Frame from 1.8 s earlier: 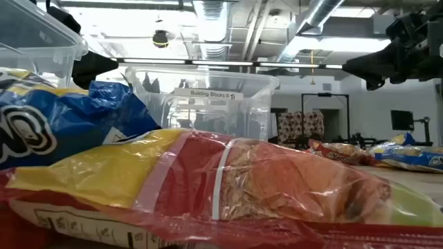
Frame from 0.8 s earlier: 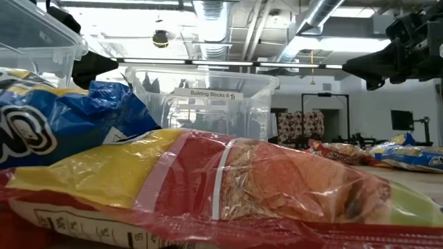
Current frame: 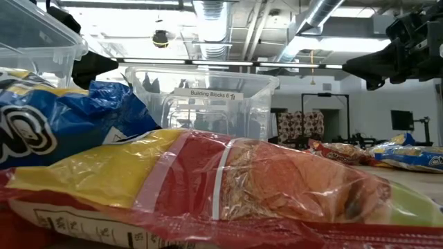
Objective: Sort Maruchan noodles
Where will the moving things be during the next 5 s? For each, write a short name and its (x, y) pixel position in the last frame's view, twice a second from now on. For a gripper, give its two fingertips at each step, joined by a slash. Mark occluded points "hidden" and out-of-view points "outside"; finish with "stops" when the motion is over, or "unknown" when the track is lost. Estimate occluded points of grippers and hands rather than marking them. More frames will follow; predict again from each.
robot's left gripper: (117, 66)/(117, 66) (117, 66)/(117, 66) (117, 66)/(117, 66) (117, 66)/(117, 66) (117, 66)/(117, 66) (117, 66)/(117, 66) (117, 66)/(117, 66) (124, 39)/(124, 39) (97, 98)/(105, 96) (100, 126)/(111, 124) (103, 134)/(114, 133)

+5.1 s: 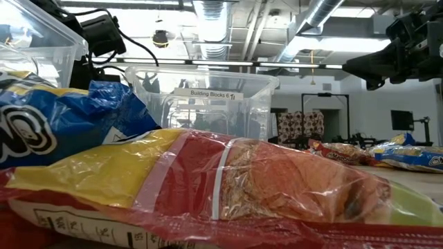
blue ramen packet: hidden hidden hidden (130, 55) (166, 73) (192, 103) (199, 131) stops
robot's left gripper: (104, 135)/(115, 134) (108, 131)/(109, 131) (111, 81)/(111, 81) (137, 26)/(137, 26) (185, 31)/(185, 31) (197, 45)/(199, 42) (181, 29)/(182, 22) (144, 5)/outside (141, 8)/outside stops
robot's right gripper: (347, 67)/(342, 71) (346, 67)/(342, 71) (347, 67)/(342, 71) (347, 67)/(342, 71) (347, 67)/(342, 71) (347, 67)/(342, 71) (347, 67)/(342, 71) (346, 59)/(342, 63) (329, 71)/(332, 79) (378, 121)/(393, 121) (399, 132)/(417, 130)

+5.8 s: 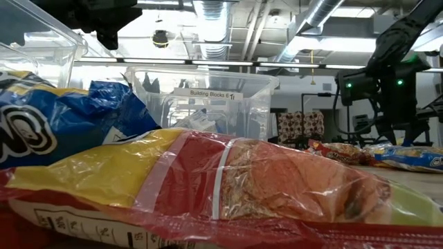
blue ramen packet: (388, 152) (383, 142) (349, 109) (273, 52) (227, 68) (206, 125) (197, 127) (199, 128) (213, 129) (229, 130) (235, 131)
clear labeled plastic bin: (202, 114) (202, 114) (202, 114) (202, 114) (202, 114) (202, 114) (202, 114) (208, 115) (223, 117) (240, 120) (247, 121)
robot's left gripper: (142, 10)/(138, 1) (142, 9)/(138, 1) (142, 9)/(138, 1) (143, 14)/(141, 6) (144, 16)/(142, 9) (144, 16)/(142, 9) (144, 19)/(143, 12) (144, 19)/(143, 12) (145, 23)/(143, 16) (145, 28)/(143, 21) (145, 29)/(143, 21)
robot's right gripper: (398, 146)/(410, 145) (390, 135)/(390, 135) (358, 92)/(358, 92) (279, 23)/(279, 23) (239, 38)/(240, 39) (223, 41)/(225, 44) (223, 74)/(223, 74) (231, 106)/(231, 106) (266, 106)/(266, 106) (272, 85)/(272, 85) (289, 45)/(290, 45)

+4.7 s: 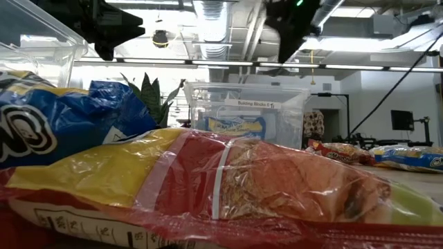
blue ramen packet: (59, 121) (59, 121) (59, 121) (63, 121) (68, 121) (73, 121) (147, 68) (222, 15) (250, 41) (265, 86) (278, 122)
red and yellow ramen packet: (221, 192) (221, 192) (221, 192) (226, 192) (230, 192) (234, 192) (245, 192) (255, 191) stops
robot's right gripper: (281, 62)/(281, 62) (274, 29)/(274, 31) outside/(180, 9) (131, 55)/(128, 101) (135, 104)/(132, 134) (152, 132)/(152, 133) (201, 24)/(201, 24) outside (253, 21)/(253, 21) (256, 43)/(256, 43) (265, 46)/(267, 46)

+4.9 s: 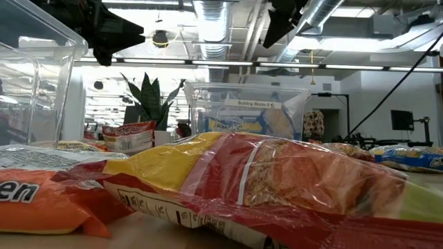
blue ramen packet: (414, 158) (414, 158) (414, 158) (413, 159) (414, 159) (409, 153) (358, 90) (289, 52) (242, 80) (225, 121) (223, 123)
robot's right gripper: (265, 47)/(266, 47) (307, 63)/(310, 61) (379, 88)/(385, 89) (398, 141)/(407, 140) (390, 161)/(399, 156) (394, 156)/(394, 156) (343, 73)/(343, 73) outside (235, 55)/(235, 55) (232, 55)/(239, 59) (289, 46)/(296, 51)

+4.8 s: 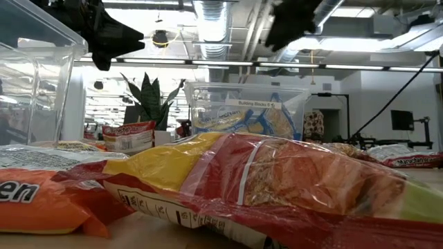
red and white ramen packet: (129, 140) (129, 140) (129, 140) (129, 140) (128, 139) (128, 139) (131, 127) (145, 75) hidden hidden hidden
robot's left gripper: (145, 43)/(144, 36) (145, 45)/(144, 38) (151, 80)/(154, 79) (146, 114)/(148, 118) (149, 126)/(148, 133) (147, 133)/(146, 139) (149, 115)/(149, 115) (153, 44)/(153, 44) outside outside outside
robot's right gripper: (266, 47)/(274, 52) (303, 40)/(312, 45) stops

